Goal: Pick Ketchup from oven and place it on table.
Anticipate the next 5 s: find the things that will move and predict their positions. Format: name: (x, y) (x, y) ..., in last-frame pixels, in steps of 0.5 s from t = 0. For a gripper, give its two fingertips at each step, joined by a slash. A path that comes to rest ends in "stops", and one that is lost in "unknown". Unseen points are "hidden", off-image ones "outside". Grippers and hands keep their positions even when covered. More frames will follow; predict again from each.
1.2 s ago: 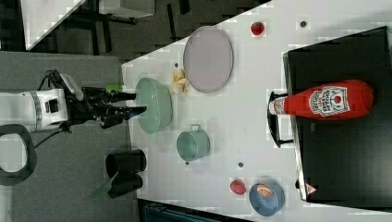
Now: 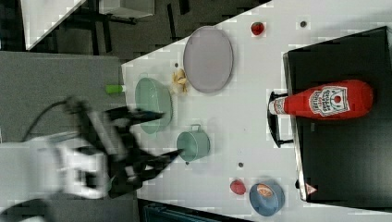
red ketchup bottle: (328, 101) (328, 101) (328, 100) (329, 100) (337, 96) (318, 92) (247, 83) (180, 79) (197, 94) (215, 108) (227, 114)
black robot gripper: (164, 115)/(183, 150) (213, 106)/(228, 140) (262, 98)/(272, 130) (310, 90)/(317, 120) (319, 84)/(324, 117) (300, 81)/(306, 115) (233, 72)/(245, 104) (172, 71)/(190, 98) (190, 88)/(206, 111) (208, 105)/(222, 123) (199, 107)/(214, 124)

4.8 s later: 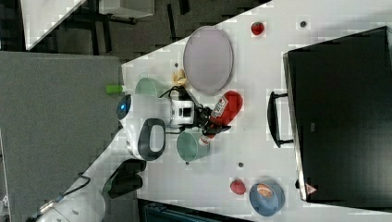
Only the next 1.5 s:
red ketchup bottle: (224, 113) (232, 117) (240, 121) (247, 124)
black robot gripper: (217, 111)/(231, 127) (172, 102)/(188, 121) (126, 93)/(145, 115) (86, 85)/(107, 109)

